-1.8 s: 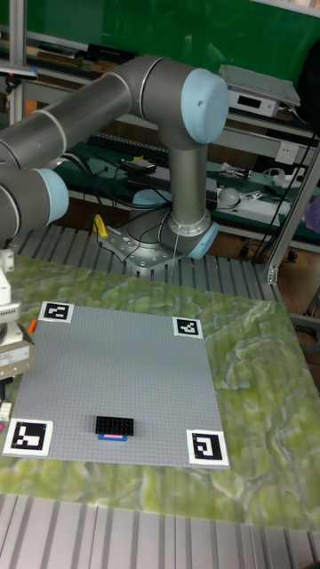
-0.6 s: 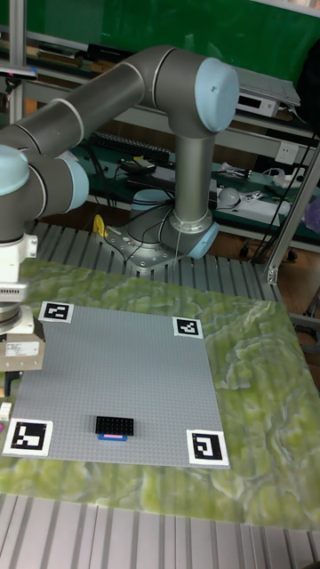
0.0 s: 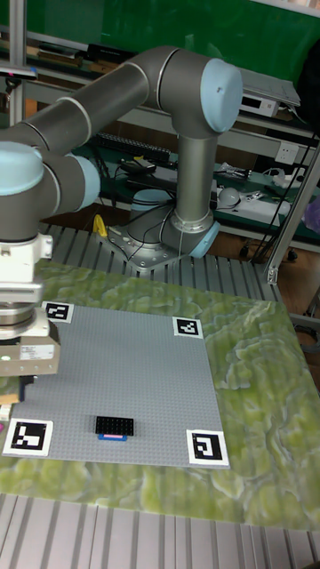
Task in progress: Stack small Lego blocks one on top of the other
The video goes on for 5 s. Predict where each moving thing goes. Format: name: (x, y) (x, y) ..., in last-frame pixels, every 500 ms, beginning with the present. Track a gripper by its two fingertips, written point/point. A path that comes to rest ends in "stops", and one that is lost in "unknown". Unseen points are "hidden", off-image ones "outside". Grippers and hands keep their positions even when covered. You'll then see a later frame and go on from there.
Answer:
tan Lego brick: (5, 399) (36, 402) (66, 406) (84, 405) (101, 404) (108, 406) (114, 410) (121, 413) hidden hidden hidden
robot gripper: (0, 403)/(22, 401) (24, 406)/(53, 404) (48, 410)/(85, 407) (65, 408)/(101, 407) (83, 407)/(118, 406) (91, 411)/(124, 406) (100, 418)/(128, 406) (108, 425)/(132, 406) (110, 429)/(127, 408) (113, 434)/(122, 410) (114, 437)/(118, 411)

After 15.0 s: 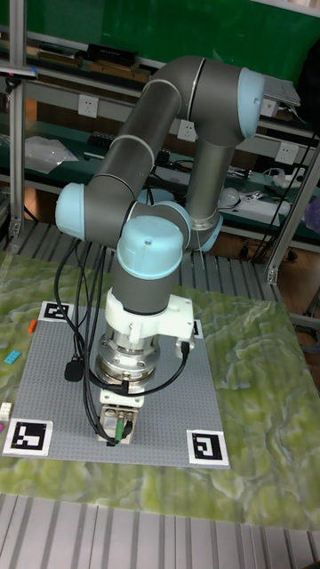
robot gripper: (110, 446)/(114, 420) (110, 446)/(114, 420) (110, 446)/(114, 420) (112, 444)/(115, 418) (113, 441)/(116, 415) (100, 437)/(106, 412) (87, 434)/(95, 410) outside outside outside outside

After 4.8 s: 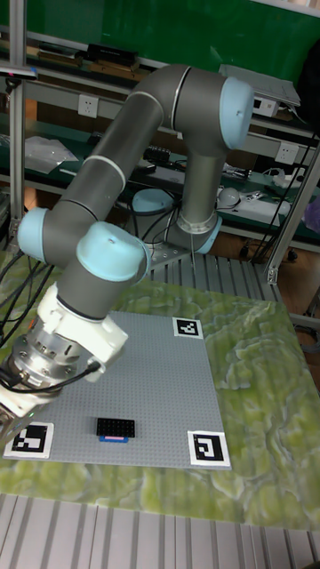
robot gripper: outside outside (0, 430)/(4, 413) (0, 427)/(7, 409) (0, 425)/(9, 406) (0, 422)/(10, 402) (0, 419)/(6, 397) (0, 414)/(8, 392) (0, 413)/(10, 390) (2, 414)/(11, 391) (5, 413)/(14, 390)

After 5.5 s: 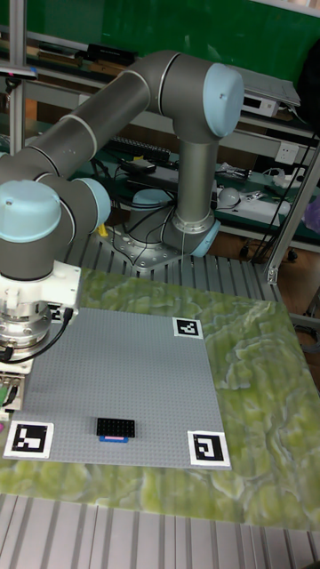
robot gripper: (9, 413)/(18, 389) (9, 410)/(18, 388) (10, 408)/(18, 386) (5, 413)/(13, 390) (2, 417)/(10, 395) (3, 420)/(11, 397) (3, 420)/(11, 398) (3, 422)/(10, 400) (3, 423)/(10, 402) (3, 424)/(10, 404) outside

